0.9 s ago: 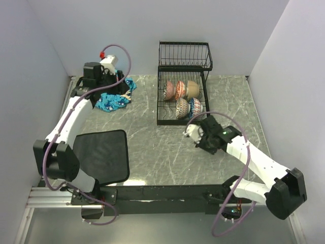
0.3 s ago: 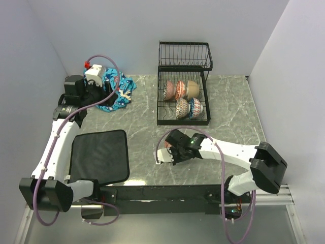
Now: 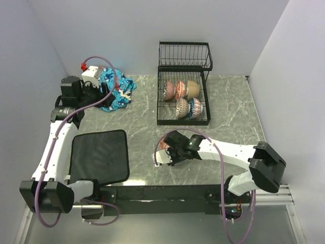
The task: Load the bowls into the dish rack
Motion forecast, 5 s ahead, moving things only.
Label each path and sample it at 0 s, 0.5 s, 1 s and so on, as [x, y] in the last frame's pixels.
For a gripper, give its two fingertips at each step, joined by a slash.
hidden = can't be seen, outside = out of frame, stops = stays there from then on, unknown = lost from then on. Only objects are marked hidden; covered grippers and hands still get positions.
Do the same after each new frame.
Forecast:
blue zigzag bowl with red patterned interior: [170, 144] [170, 146] [174, 146] [174, 145] [173, 138] [168, 119] [172, 110] [172, 106] [170, 109] stops
robot's left gripper: [105, 95]/[115, 97] [130, 101]/[136, 109] [165, 147]/[162, 158] [170, 154]/[167, 161] [173, 156]/[173, 156] [173, 131]/[173, 131] [172, 102]/[172, 102] stops
robot's right gripper: [178, 156]/[176, 152] [187, 151]/[187, 142] [212, 119]/[221, 116] [214, 121]/[222, 120] [214, 120]/[222, 119] [214, 118]/[222, 118] [216, 111]/[225, 111] [220, 113]/[230, 113] stops

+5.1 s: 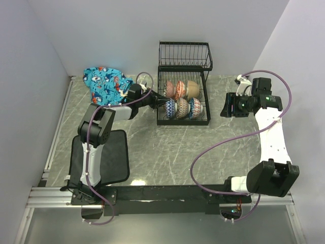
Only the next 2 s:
robot's left gripper: [170, 100]/[170, 100] [168, 105]/[170, 100] [164, 102]/[170, 92] [146, 87]/[159, 86] [118, 92]/[134, 96]
robot's right gripper: [221, 115]/[230, 114] [221, 114]/[230, 114] [220, 113]/[230, 113] [223, 111]/[239, 113] [228, 115]/[246, 119]

